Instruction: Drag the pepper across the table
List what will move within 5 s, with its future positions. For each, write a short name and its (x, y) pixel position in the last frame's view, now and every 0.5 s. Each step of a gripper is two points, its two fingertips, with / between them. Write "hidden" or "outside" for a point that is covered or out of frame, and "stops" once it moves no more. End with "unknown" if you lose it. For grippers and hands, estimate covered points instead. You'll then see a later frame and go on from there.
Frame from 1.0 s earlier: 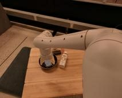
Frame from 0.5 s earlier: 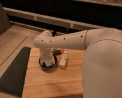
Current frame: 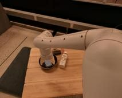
robot's right gripper: (43, 66)/(54, 65) (43, 66)/(54, 65) (43, 66)/(54, 65) (42, 64)/(53, 62) (41, 52)/(52, 48) (45, 52)/(56, 48) (60, 49)/(70, 47) (61, 49)/(72, 47) (63, 49)/(72, 45) (63, 44)/(72, 42) (64, 45)/(72, 42)

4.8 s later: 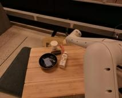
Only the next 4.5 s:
red chili pepper: (62, 48) (62, 48) (62, 48) (62, 48) (64, 48) (65, 48) (67, 47) (71, 46) (75, 45) (76, 45)
robot's right gripper: (63, 44)/(72, 41) (63, 46)/(71, 44) (60, 48)/(68, 45) (60, 49)/(67, 47) (61, 50)/(66, 48) (64, 49)/(65, 49) (63, 49)/(63, 49) (69, 48)/(70, 48) (76, 46)/(77, 45) (75, 46)/(78, 45)

